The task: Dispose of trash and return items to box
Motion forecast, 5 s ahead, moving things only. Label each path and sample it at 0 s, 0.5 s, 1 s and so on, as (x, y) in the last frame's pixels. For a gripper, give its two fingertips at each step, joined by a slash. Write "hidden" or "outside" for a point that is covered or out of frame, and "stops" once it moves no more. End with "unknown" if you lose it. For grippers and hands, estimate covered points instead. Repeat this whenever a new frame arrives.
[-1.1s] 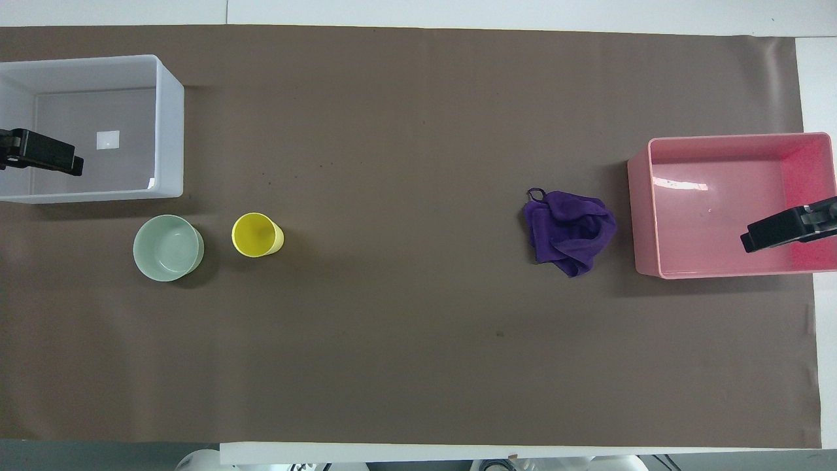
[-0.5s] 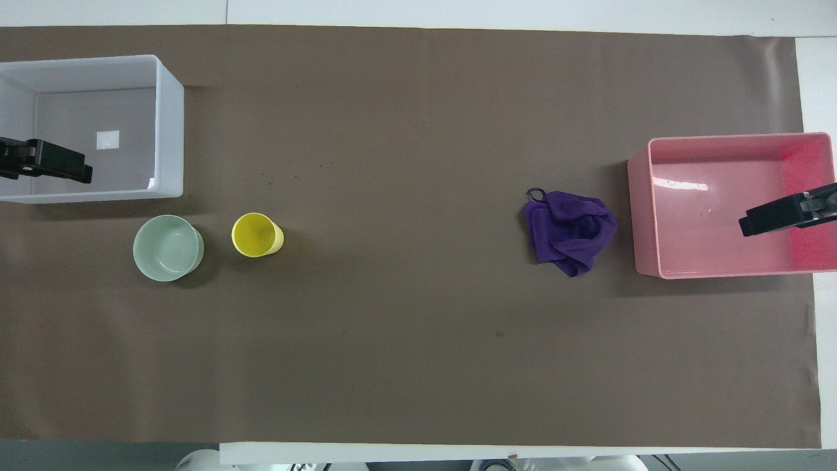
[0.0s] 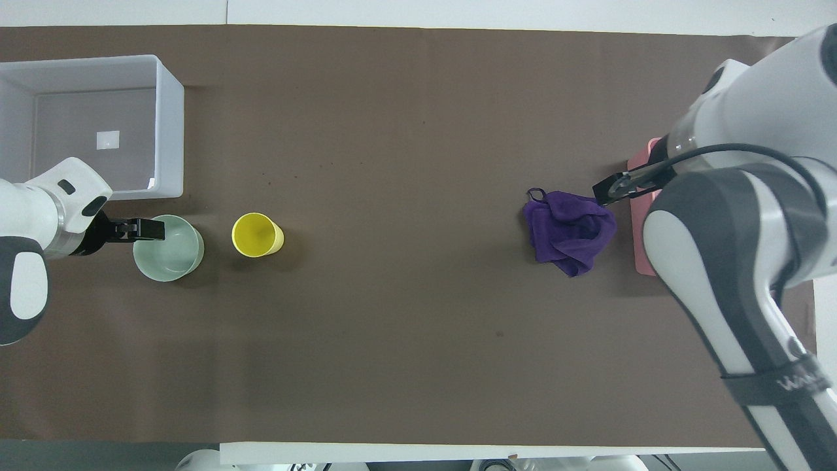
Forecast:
pale green bowl: (169, 249) (169, 249) (165, 225) (110, 186) (104, 121) (118, 111) stops
yellow cup: (258, 235) (258, 235) (258, 235) (258, 235) (258, 235) (258, 235) (258, 235) (254, 229) (241, 213) (161, 144) (81, 89)
purple cloth: (570, 232) (570, 232) (570, 232) (568, 230) (596, 212) (696, 204) (720, 215) (705, 226) (698, 230) stops
robot's left gripper: (156, 232)/(104, 235) (155, 225)/(114, 231) (138, 228)/(137, 228) (71, 189)/(69, 189) (66, 124)/(64, 125) (85, 104)/(63, 109) (182, 174)/(126, 181) (247, 228)/(221, 231) (229, 219)/(227, 220) (106, 139)/(103, 140) (60, 94)/(57, 95)
robot's right gripper: (666, 181)/(609, 198) (613, 214)/(567, 228) (602, 225)/(566, 235) (583, 227)/(581, 228) (610, 201)/(608, 202) (745, 186)/(742, 186) (774, 204)/(772, 204) (733, 215)/(729, 216) (764, 212)/(722, 218) (768, 194)/(710, 202) (784, 197)/(718, 205)

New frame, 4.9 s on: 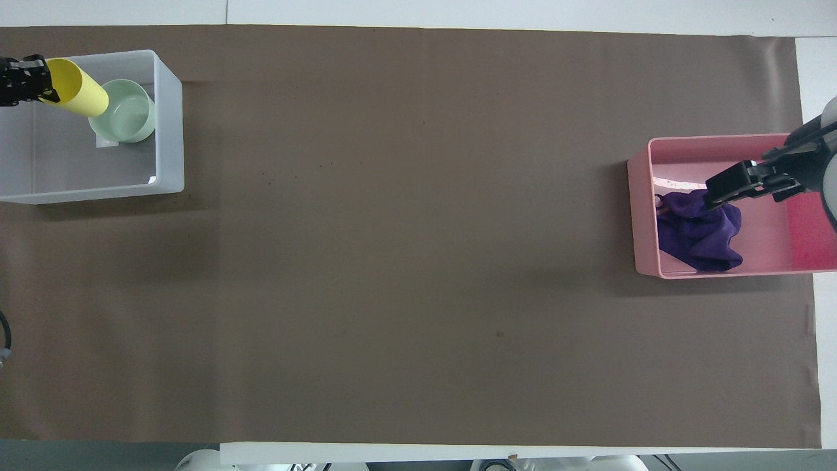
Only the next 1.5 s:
yellow cup: (72, 86) (111, 99) stops
robot's left gripper: (49, 96)/(47, 97) (93, 106)/(89, 107) (90, 111)/(48, 121) (62, 168)/outside
robot's right gripper: (775, 195)/(710, 203) (815, 214)/(747, 230) (810, 228)/(744, 248) (809, 224)/(744, 243)

